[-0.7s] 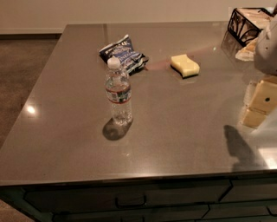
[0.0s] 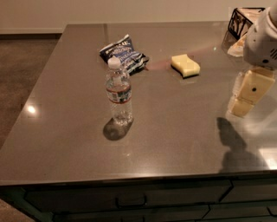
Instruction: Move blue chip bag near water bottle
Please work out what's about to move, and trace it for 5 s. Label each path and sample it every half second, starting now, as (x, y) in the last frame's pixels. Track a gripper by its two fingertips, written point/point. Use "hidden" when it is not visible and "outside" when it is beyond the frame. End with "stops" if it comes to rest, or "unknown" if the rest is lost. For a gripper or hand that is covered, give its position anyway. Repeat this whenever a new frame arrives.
blue chip bag: (124, 55) (124, 55) (124, 55) (124, 55) (124, 55) (124, 55) (124, 55) (124, 54) (126, 55) (129, 56) (132, 61)
robot gripper with yellow fingers: (232, 119)/(235, 90) (204, 96)/(208, 71) (174, 79)/(180, 56) (154, 73)/(160, 51) (141, 73)/(148, 50) (131, 76)/(140, 51) (128, 75)/(135, 54) (127, 72)/(132, 58) (129, 70)/(131, 61) (134, 67)/(134, 63) (142, 69)/(142, 64)

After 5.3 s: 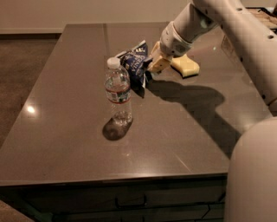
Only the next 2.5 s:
blue chip bag: (133, 65) (139, 72) (138, 80) (135, 85) (134, 88) (134, 89)
robot gripper with yellow fingers: (148, 71)/(148, 65) (155, 76)/(154, 69) (156, 83)/(154, 75) (154, 88)/(152, 80) (152, 90)/(151, 82) (163, 103)/(144, 68)

